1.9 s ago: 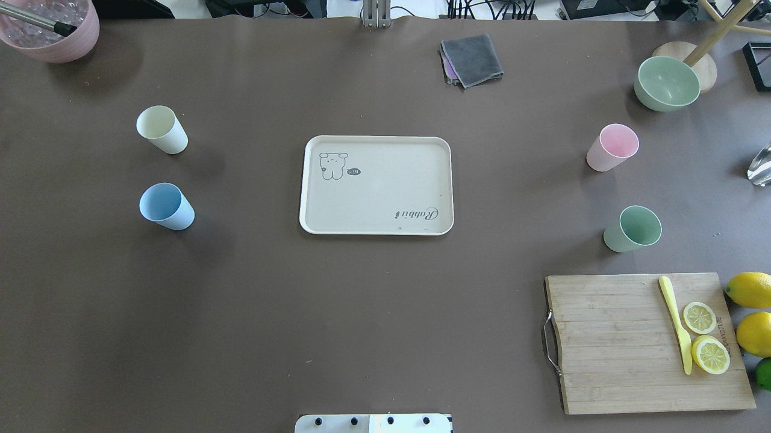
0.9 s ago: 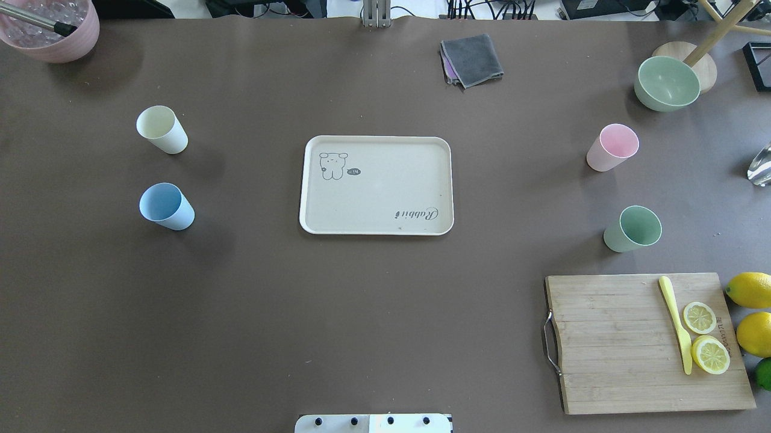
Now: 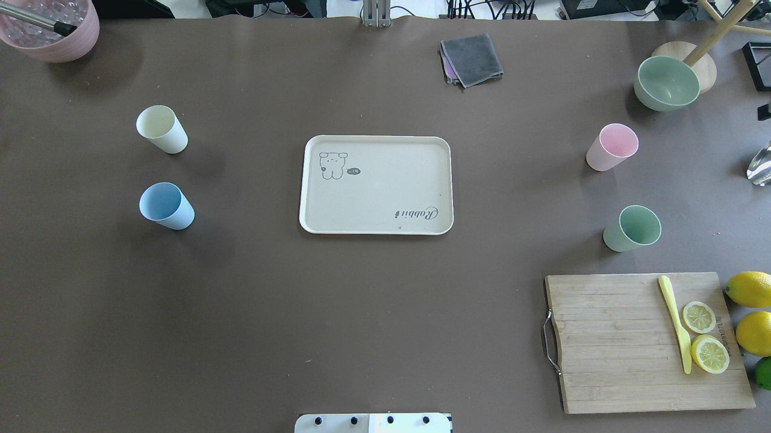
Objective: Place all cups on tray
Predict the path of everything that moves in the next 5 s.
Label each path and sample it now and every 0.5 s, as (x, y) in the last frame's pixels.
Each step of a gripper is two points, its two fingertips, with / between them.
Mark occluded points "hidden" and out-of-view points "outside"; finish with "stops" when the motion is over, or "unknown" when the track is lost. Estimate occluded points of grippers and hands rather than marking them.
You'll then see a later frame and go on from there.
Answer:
cream cup: (163, 129) (163, 129) (163, 129) (163, 128) (197, 112) (238, 116) (282, 131) (327, 145) stops
robot's left gripper: outside (46, 98)/(85, 102) (112, 113)/(150, 117) (135, 126)/(158, 129) (177, 113)/(179, 113) (263, 118)/(265, 118) (309, 138)/(311, 138) (307, 142)/(321, 142) (215, 78)/(259, 82) (165, 56)/(210, 62) (160, 58)/(205, 64)
robot's right gripper: (750, 117)/outside (684, 123)/(734, 126) (677, 125)/(726, 127) (676, 126)/(725, 128) (676, 126)/(725, 127) (676, 126)/(725, 128) (675, 127)/(724, 129) (672, 131)/(720, 133) (648, 155)/(696, 159) (639, 208)/(686, 207) (636, 230)/(675, 227)

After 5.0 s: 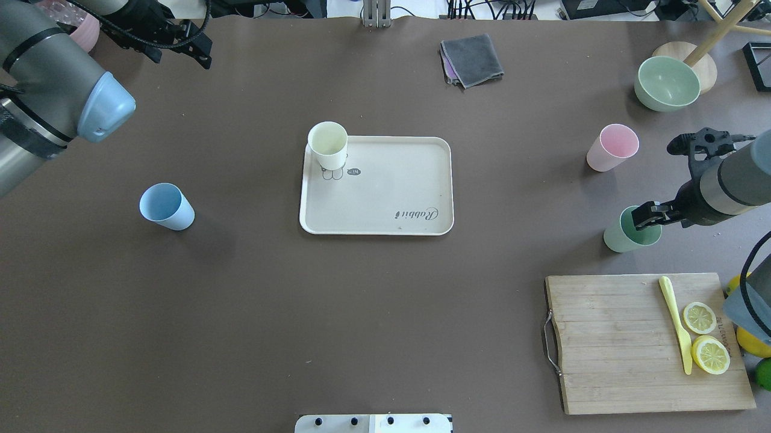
blue cup: (167, 206) (167, 206) (167, 206) (167, 206) (167, 206) (167, 206) (167, 206) (167, 206) (177, 206) (227, 201) (266, 195)
green cup: (632, 229) (581, 212) (529, 195) (455, 188) (425, 194) stops
robot's left gripper: (160, 58)/(205, 64) (160, 59)/(205, 66) (159, 66)/(204, 72) (156, 71)/(200, 78) (156, 72)/(200, 79) (147, 82)/(191, 88) (106, 149)/(149, 156) (123, 202)/(165, 207) (147, 212)/(176, 216) (212, 187)/(223, 188) (245, 186)/(246, 186)
robot's right gripper: (636, 230)/(674, 227) (637, 227)/(639, 227) (566, 197)/(568, 197) (464, 188)/(466, 189) (434, 194)/(440, 195) (436, 154)/(478, 163) (526, 84)/(574, 89) (590, 70)/(639, 70) (612, 83)/(660, 80) (625, 90)/(673, 87) (629, 89)/(677, 86)

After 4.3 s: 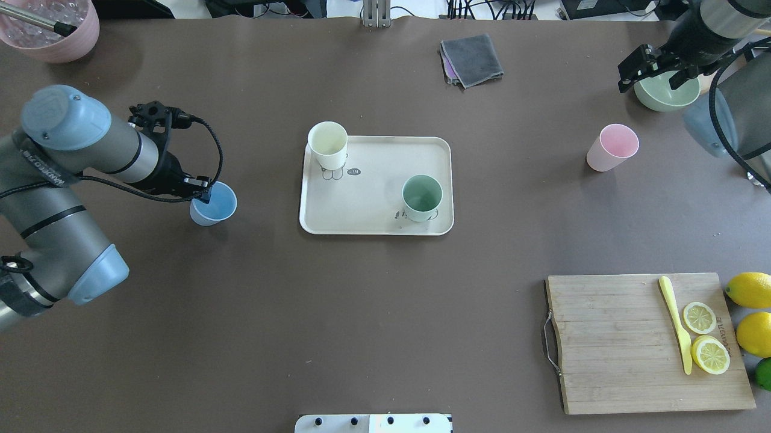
blue cup: (213, 203) (255, 197) (287, 191) (314, 189) (325, 197) stops
pink cup: (612, 147) (612, 147) (612, 147) (612, 147) (612, 147) (612, 147) (612, 147) (610, 146) (567, 138) (504, 126) (450, 133)
robot's left gripper: (189, 195)/(207, 198) (241, 186)/(242, 186) (256, 181)/(257, 181) (295, 182)/(295, 182) (307, 188)/(308, 188) (270, 160)/(303, 158) (160, 96)/(208, 99) (142, 88)/(190, 94) (144, 92)/(192, 97) (137, 97)/(184, 103) (45, 86)/(92, 98)
robot's right gripper: (622, 89)/(670, 85) (628, 90)/(676, 87) (630, 89)/(678, 86) (637, 98)/(684, 95) (637, 100)/(685, 97) (631, 107)/(678, 104) (619, 136)/(660, 133) (609, 157)/(637, 155) (597, 142)/(599, 142) (523, 130)/(524, 131) (453, 142)/(455, 143)

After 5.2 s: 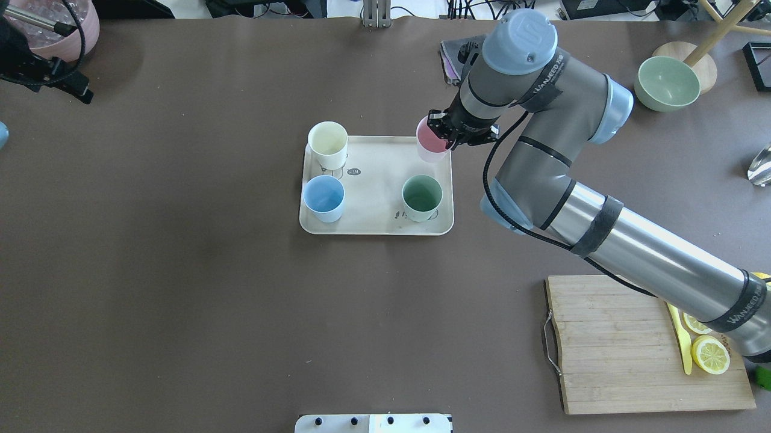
pink cup: (435, 137) (423, 149) stops
robot's left gripper: (25, 85)/(73, 98) (13, 88)/(60, 101) outside/(45, 120) outside outside outside outside outside stops
robot's right gripper: (441, 148)/(444, 148) (421, 141)/(447, 146) (446, 107)/(490, 115) (592, 91)/(638, 88) outside outside outside outside outside outside outside

